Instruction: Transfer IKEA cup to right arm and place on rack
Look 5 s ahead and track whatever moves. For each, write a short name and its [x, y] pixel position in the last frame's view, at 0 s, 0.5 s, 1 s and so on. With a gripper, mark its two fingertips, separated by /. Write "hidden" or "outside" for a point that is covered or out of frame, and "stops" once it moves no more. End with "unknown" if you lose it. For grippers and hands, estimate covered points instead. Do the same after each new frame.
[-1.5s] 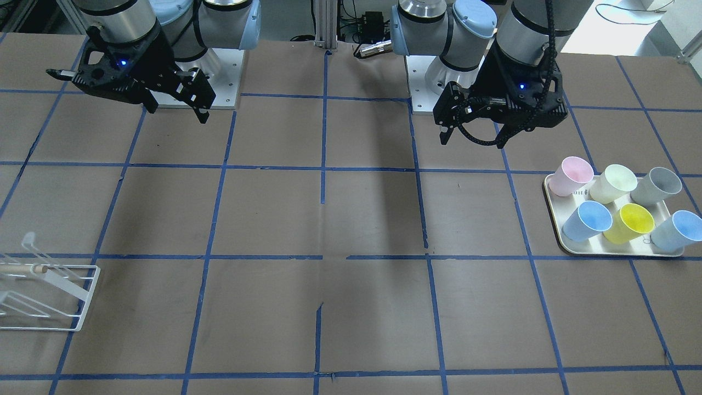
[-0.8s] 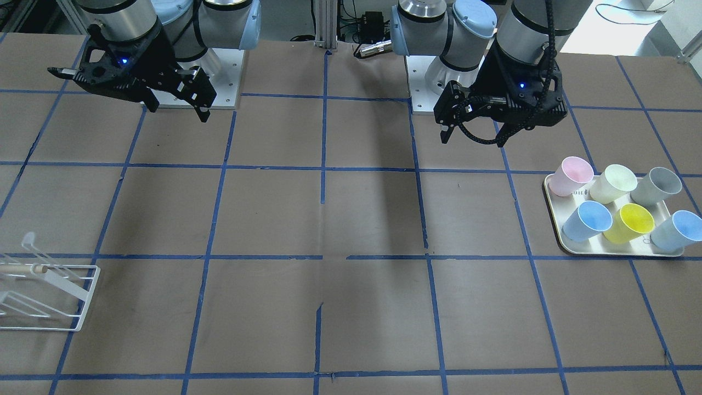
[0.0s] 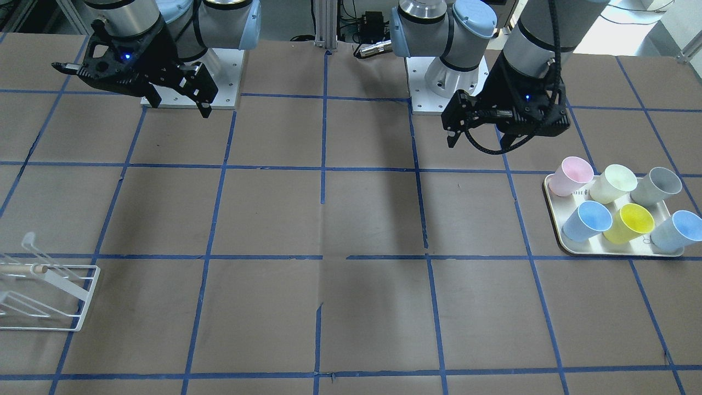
light blue plastic cup: [587, 222] [587, 222] [587, 222] [587, 222] [587, 222] [587, 222] [587, 222] [588, 206] [589, 190] [519, 138] [448, 86]
robot's left gripper: [541, 164]/[495, 162] [618, 193]/[572, 183] [654, 216]/[610, 194] [639, 232]/[603, 204] [625, 240]/[593, 212] [617, 244]/[589, 219] [603, 239]/[592, 229] [598, 230]/[598, 229] [604, 204]/[604, 203] [551, 167]/[550, 166] [468, 107]/[468, 106]
robot's right gripper: [206, 113]/[160, 104] [206, 114]/[161, 105] [208, 119]/[164, 110] [208, 121]/[164, 111] [208, 119]/[164, 109] [209, 116]/[165, 107] [217, 108]/[174, 101] [222, 107]/[179, 101] [258, 94]/[219, 99] [297, 46]/[273, 74] [276, 4]/[284, 49]

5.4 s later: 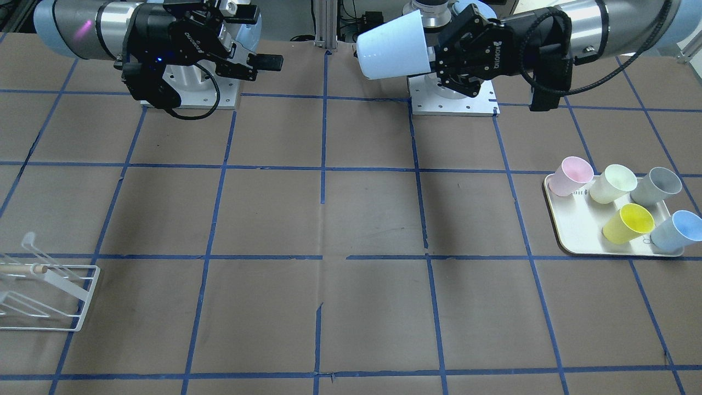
light blue plastic cup: [395, 46] [354, 26] [334, 21] [328, 23] [321, 24] [313, 21] [310, 19] [310, 18] [308, 19] [303, 21] [292, 44]
robot's left gripper: [406, 69]/[406, 67] [354, 36]/[354, 34] [347, 40]/[347, 38] [343, 47]/[343, 46] [335, 44]/[335, 42] [328, 39]/[328, 38] [321, 36]/[321, 35] [321, 31]/[320, 23] [333, 45]/[326, 1] [392, 78]/[372, 42] [478, 105]/[440, 89]
robot's right gripper: [257, 16]/[280, 59] [266, 19]/[284, 64] [273, 10]/[284, 51] outside/[287, 37] outside/[289, 35] outside/[301, 28] outside/[310, 27] outside/[312, 22] outside/[312, 21] outside/[308, 24] [277, 8]/[286, 38]

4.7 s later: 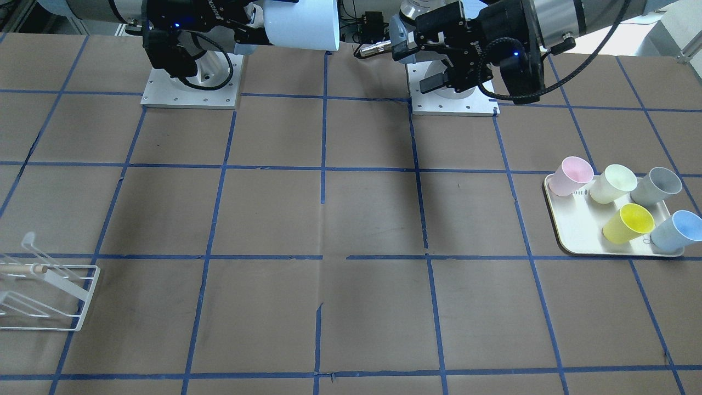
light blue plastic cup: [302, 22] [287, 57] [272, 91] [249, 117] [221, 141] [163, 155] [104, 168] [62, 187] [31, 204] [27, 216] [24, 229]
robot's left gripper: [420, 87]/[394, 57] [504, 120]/[461, 112] [494, 146]/[445, 145] [494, 141]/[444, 145] [484, 144]/[435, 147] [488, 146]/[438, 150] [489, 145]/[437, 149] [491, 144]/[440, 148] [494, 150]/[441, 151] stops
robot's right gripper: outside/[305, 25] [267, 21]/[274, 51] [277, 69]/[270, 88] [271, 111]/[256, 118] [240, 131]/[220, 130] [191, 147]/[161, 142] [135, 162]/[99, 157] [71, 174]/[32, 173] [51, 192]/[12, 192] [39, 209]/outside [37, 217]/outside

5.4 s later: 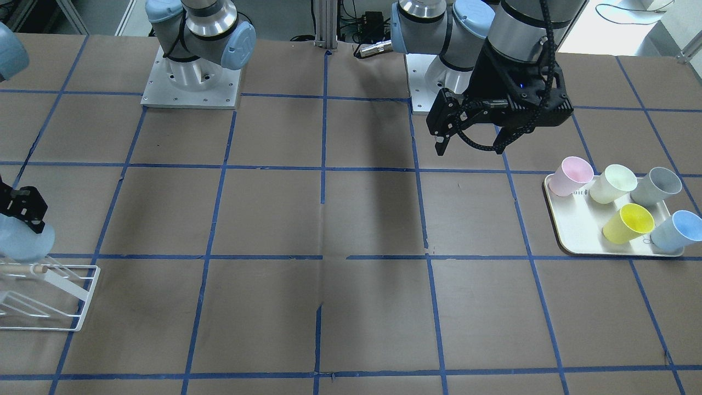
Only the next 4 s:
light blue plastic cup: [21, 238] [27, 241] [35, 246] stops
robot's right gripper: [38, 227]/outside [47, 233]/[10, 233] [54, 237]/[18, 238] [61, 239]/[20, 240] [58, 227]/[8, 228] [70, 148]/[17, 149] [141, 108]/[92, 107] [211, 102]/[162, 101] [195, 103]/[146, 99]

